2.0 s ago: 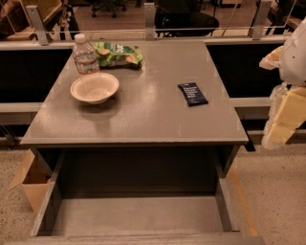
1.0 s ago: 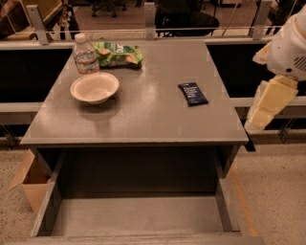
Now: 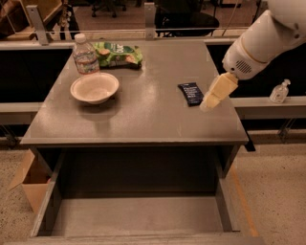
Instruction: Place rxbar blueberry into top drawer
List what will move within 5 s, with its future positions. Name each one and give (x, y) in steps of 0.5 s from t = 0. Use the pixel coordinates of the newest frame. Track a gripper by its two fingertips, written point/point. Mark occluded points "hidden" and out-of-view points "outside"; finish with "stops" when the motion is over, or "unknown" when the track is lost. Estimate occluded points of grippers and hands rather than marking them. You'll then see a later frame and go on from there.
dark blue RXBAR blueberry bar: (193, 94) (193, 94) (193, 94) (193, 94) (193, 94) (194, 91) (194, 90) (195, 91) (199, 92) (200, 96) (193, 102)
robot gripper: (204, 109)/(224, 62) (190, 104)/(212, 64) (185, 103)/(208, 66) (184, 103)/(207, 69) (184, 104)/(206, 72) (190, 98)/(200, 81) (192, 95)/(198, 84) (194, 96)/(200, 84) (201, 98)/(206, 86) (205, 103)/(208, 89) (199, 110)/(202, 94)

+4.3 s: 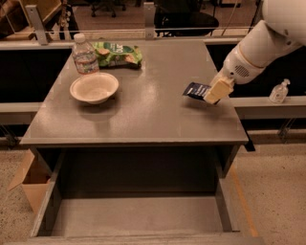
dark blue RXBAR blueberry bar: (202, 93) (195, 100) (189, 107) (181, 116) (172, 133) (164, 147) (159, 155) (157, 167) (158, 179) (159, 184) (158, 185)
robot gripper: (207, 100)/(210, 87) (201, 108)/(204, 92) (195, 115)/(197, 97) (188, 125)/(190, 106) (180, 143)/(180, 122) (172, 157)/(171, 135) (167, 164)/(166, 142) (165, 177)/(163, 154) (166, 189)/(164, 166) (166, 193)/(163, 171) (164, 194)/(162, 173)

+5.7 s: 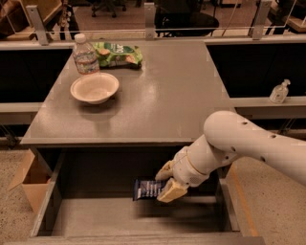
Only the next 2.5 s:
dark blue RXBAR blueberry bar: (153, 190) (150, 191) (152, 194) (155, 197) (157, 199) (159, 201)
robot gripper: (160, 199)/(157, 178) (158, 200)/(155, 180) (157, 202)/(154, 181) (159, 205)/(156, 179) (165, 213)/(160, 169) (170, 221)/(165, 159)

